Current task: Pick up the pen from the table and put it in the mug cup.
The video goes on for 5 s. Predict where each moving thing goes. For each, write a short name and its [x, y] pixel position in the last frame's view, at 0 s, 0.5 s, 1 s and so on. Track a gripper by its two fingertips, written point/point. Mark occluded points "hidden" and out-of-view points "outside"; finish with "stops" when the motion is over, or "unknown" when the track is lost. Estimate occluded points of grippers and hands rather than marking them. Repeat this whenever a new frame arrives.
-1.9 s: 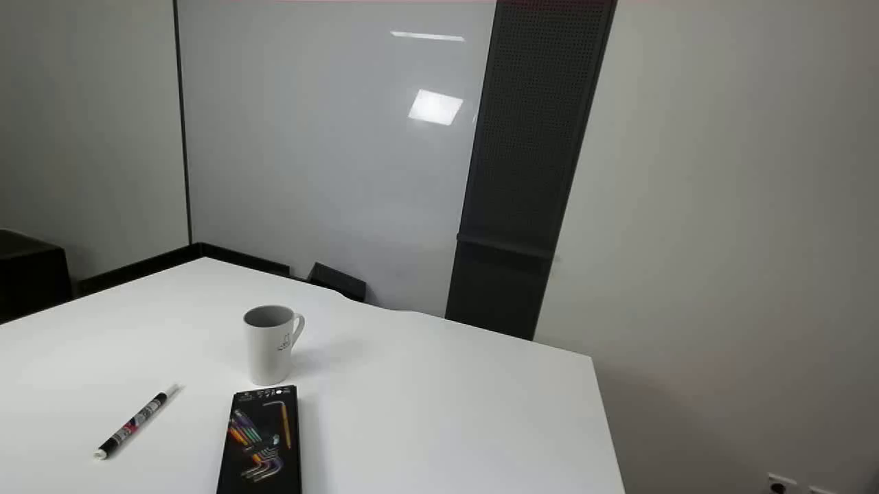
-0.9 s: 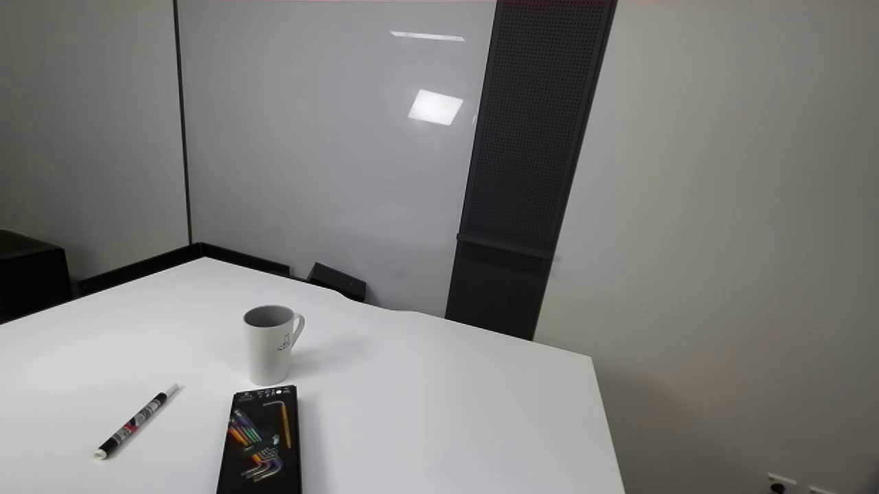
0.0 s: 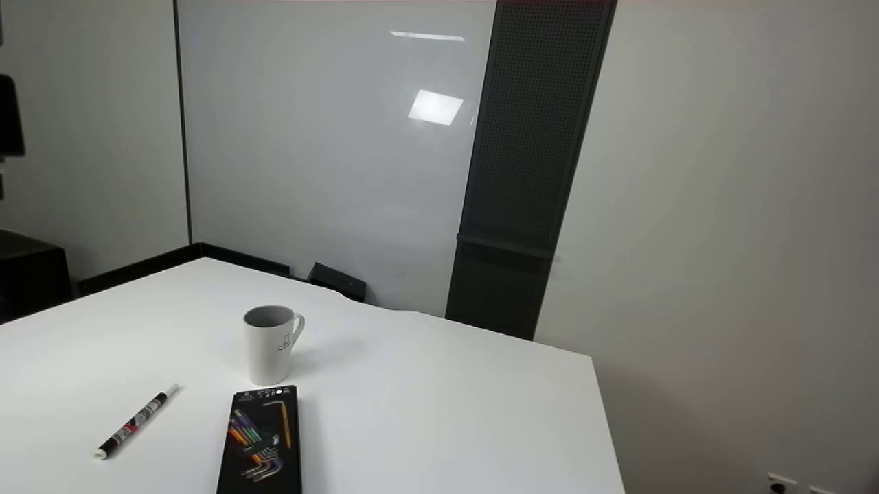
gripper: outside [91, 250]/[25, 223] [130, 287]/[69, 271] [129, 302]/[76, 291] [129, 305]/[75, 294] [133, 305]/[78, 297] [133, 328]/[77, 324] [147, 363]/[96, 355] [151, 393]/[102, 383] [133, 408]/[88, 394] [134, 422]/[91, 405]

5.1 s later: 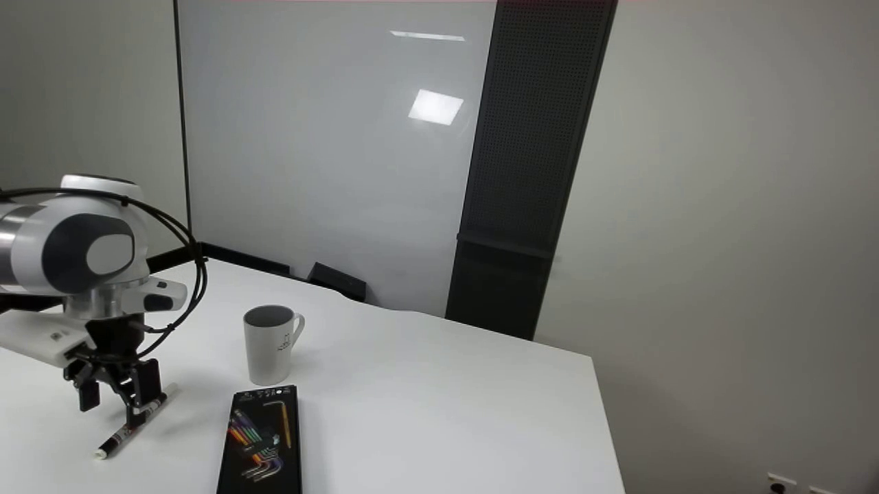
black and white marker pen: [136, 423] [136, 423] [137, 423] [148, 413] [166, 396] [156, 360] [115, 312] [121, 281] [154, 243] [193, 239] [224, 248]
gripper: [135, 423]/[92, 406] [141, 430]/[95, 413] [136, 437]/[101, 423] [131, 434]/[116, 428] [159, 424]/[146, 419] [150, 371]/[139, 366] [99, 317]/[93, 313] [100, 285]/[98, 280] [136, 244]/[138, 238] [176, 239]/[181, 232] [207, 248]/[214, 240]

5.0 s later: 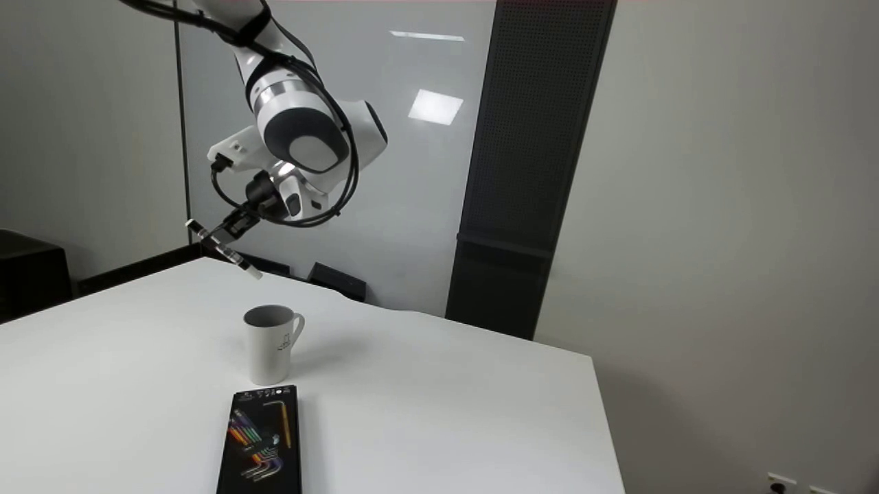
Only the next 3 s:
black and white marker pen: [224, 248] [232, 268] [239, 286] [245, 300] [249, 306] [260, 338] [263, 342]
gripper: [207, 248]/[214, 240] [219, 262]/[228, 254] [223, 285]/[233, 278] [229, 300]/[239, 292] [226, 309]/[244, 294] [216, 314]/[244, 284] [207, 314]/[217, 282]

